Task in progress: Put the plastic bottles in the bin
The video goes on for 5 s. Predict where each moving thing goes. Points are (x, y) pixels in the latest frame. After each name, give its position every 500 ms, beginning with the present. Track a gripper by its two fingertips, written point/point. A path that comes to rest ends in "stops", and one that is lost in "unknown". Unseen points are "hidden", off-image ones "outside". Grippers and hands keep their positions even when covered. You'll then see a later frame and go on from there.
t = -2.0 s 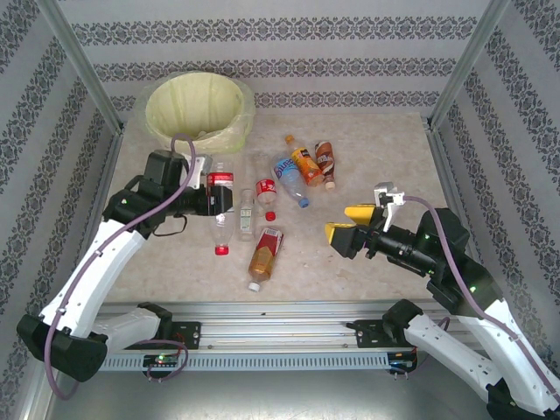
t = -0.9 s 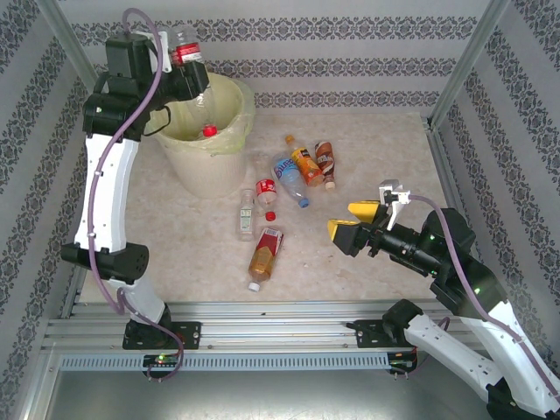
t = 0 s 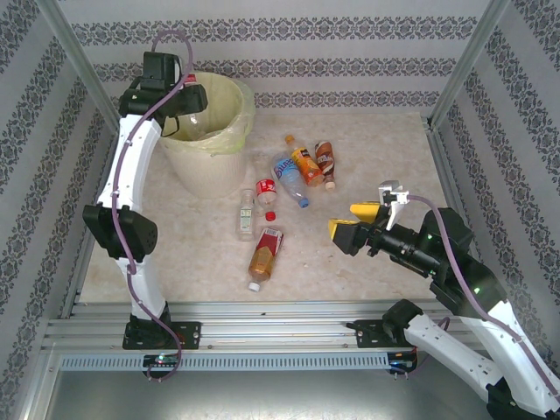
large clear cola bottle with red label: (194, 108) (207, 125) (207, 125) (207, 125) (207, 125) (207, 125) (207, 125) (207, 125) (207, 125) hidden (207, 125)
amber tea bottle with white cap: (265, 256) (265, 256) (265, 256) (265, 256) (265, 256) (265, 256) (271, 247) (277, 237) (274, 209) (243, 150) (210, 107)
robot's left gripper: (178, 101)/(198, 98) (173, 101)/(205, 96) (171, 122)/(206, 122) (208, 196)/(240, 202) (238, 234)/(266, 244) (250, 248)/(274, 257) (256, 253)/(275, 259) (264, 244)/(282, 250) (266, 211)/(285, 216) (234, 147)/(255, 148) (194, 105)/(215, 100)
robot's right gripper: (329, 221)/(349, 209) (332, 222)/(352, 209) (331, 223)/(351, 210) (326, 223)/(347, 212) (324, 237)/(346, 226) (324, 249)/(346, 236) (325, 249)/(346, 236) (328, 244)/(349, 230) (341, 224)/(361, 205) (353, 213)/(373, 193) (356, 211)/(377, 191)

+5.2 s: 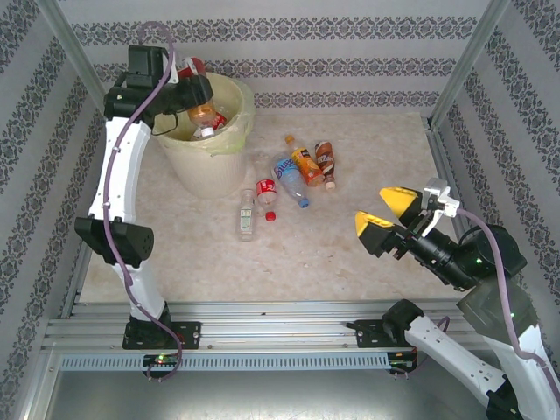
amber tea bottle with white cap: (199, 95) (196, 106) (194, 117) (190, 126) (182, 131) stops
small clear bottle with pale label: (247, 216) (247, 216) (247, 216) (247, 216) (247, 216) (247, 216) (247, 216) (247, 216) hidden (267, 157) (241, 117)
robot's left gripper: (187, 98)/(207, 91) (187, 108)/(205, 98) (188, 120)/(211, 111) (177, 110)/(206, 99) (184, 144)/(215, 139) (206, 206)/(237, 210) (225, 216)/(254, 220) (233, 225)/(257, 228) (238, 224)/(254, 226) (249, 196)/(266, 201) (244, 137)/(262, 142)
robot's right gripper: (357, 212)/(379, 192) (359, 215)/(382, 195) (359, 216)/(382, 196) (359, 216)/(381, 196) (350, 223)/(370, 202) (339, 233)/(361, 217) (336, 235)/(360, 221) (335, 236)/(360, 223) (338, 236)/(363, 223) (354, 230)/(377, 215) (358, 224)/(382, 210)

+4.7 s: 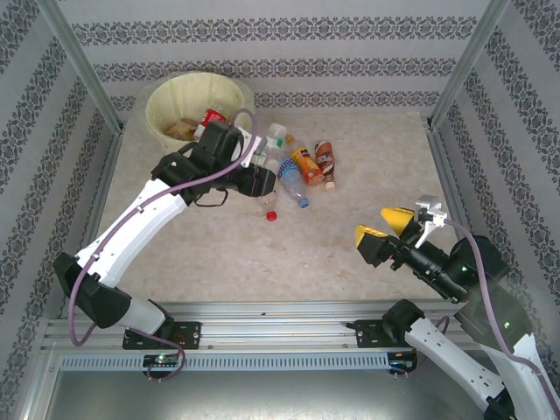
small clear bottle with pale label: (267, 157) (224, 89) (194, 94) (203, 115) (206, 123) stops
robot's left gripper: (255, 176)/(272, 182) (220, 114)/(239, 115) (192, 116)/(210, 112) (185, 120)/(216, 115) (186, 107)/(220, 106) (256, 158)/(279, 169) (273, 175)/(294, 185) (276, 177)/(297, 188) (278, 180)/(300, 191) stops
robot's right gripper: (356, 226)/(380, 212) (358, 223)/(383, 210) (359, 223)/(384, 211) (359, 224)/(384, 213) (343, 216)/(371, 211) (342, 208)/(368, 209) (334, 195)/(353, 198) (325, 187)/(341, 189) (323, 181)/(338, 183) stops

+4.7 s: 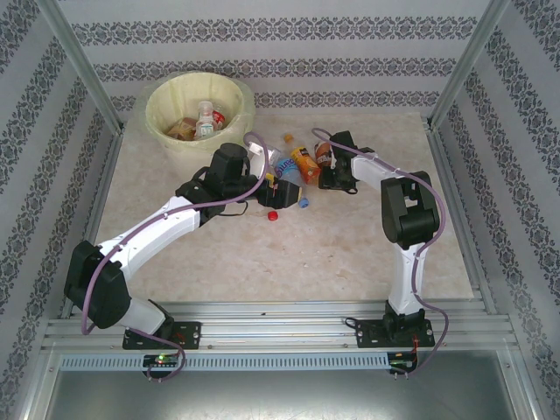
small clear bottle with pale label: (206, 123) (206, 123) (206, 123) (206, 123) (206, 123) (206, 123) (206, 123) (206, 123) (206, 123) (206, 123) (217, 125)
brown coffee bottle: (325, 163) (326, 162) (328, 161) (304, 178) (298, 187) (298, 187) (291, 176) (272, 157) (236, 126) (200, 95) (194, 119)
robot's left gripper: (279, 181)/(300, 191) (280, 181)/(302, 190) (286, 186)/(307, 191) (287, 184)/(305, 182) (293, 186)/(305, 184) (294, 185)/(303, 184) (292, 182)/(300, 182) (261, 137)/(275, 140) (201, 89)/(219, 91) (183, 85)/(202, 86) (168, 98)/(204, 99)
robot's right gripper: (325, 185)/(336, 186) (330, 184)/(339, 185) (327, 193)/(335, 193) (304, 216)/(311, 216) (297, 222)/(304, 223) (294, 222)/(304, 222) (306, 225)/(325, 223) (331, 219)/(355, 209) (341, 221)/(366, 207) (349, 226)/(375, 213) (347, 224)/(374, 213)

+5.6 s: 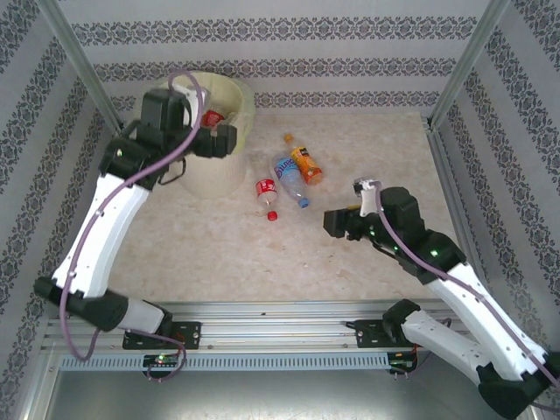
water bottle with blue label: (290, 178) (290, 178) (290, 178) (290, 178) (289, 178) (294, 173) (291, 174) (285, 182) (283, 183) (280, 177) (268, 161)
robot's left gripper: (193, 126)/(230, 133) (245, 175)/(270, 183) (258, 181)/(281, 187) (260, 180)/(283, 185) (262, 182)/(284, 186) (264, 188)/(286, 189) (268, 185)/(287, 183) (271, 182)/(287, 178) (274, 182)/(283, 178) (273, 177)/(281, 174) (254, 144)/(266, 145)
robot's right gripper: (325, 214)/(346, 210) (312, 206)/(330, 205) (298, 204)/(315, 203) (294, 203)/(308, 202) (295, 202)/(304, 201) (301, 203)/(308, 202) (299, 208)/(306, 208) (291, 218)/(298, 217) (288, 221)/(294, 220) (283, 222)/(302, 218) (307, 214)/(328, 204)

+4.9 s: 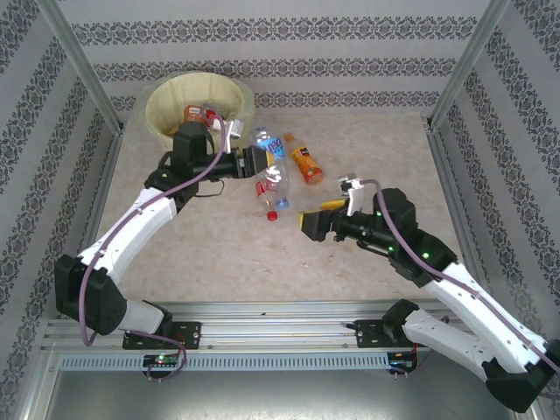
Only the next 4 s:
water bottle with blue label: (273, 166) (247, 138) (221, 109) (213, 101) (217, 107) stops
robot's left gripper: (262, 159)/(272, 158) (208, 98)/(227, 100) (189, 72)/(210, 73) (192, 89)/(222, 92) (193, 92)/(227, 94) (232, 155)/(254, 157) (259, 177)/(275, 176) (255, 177)/(273, 173) (254, 181)/(273, 175)
robot's right gripper: (299, 216)/(320, 207) (326, 220)/(349, 207) (329, 222)/(353, 211) (327, 222)/(352, 211) (325, 216)/(352, 207) (315, 201)/(345, 198) (308, 190)/(336, 185) (300, 177)/(326, 170) (301, 173)/(325, 167)

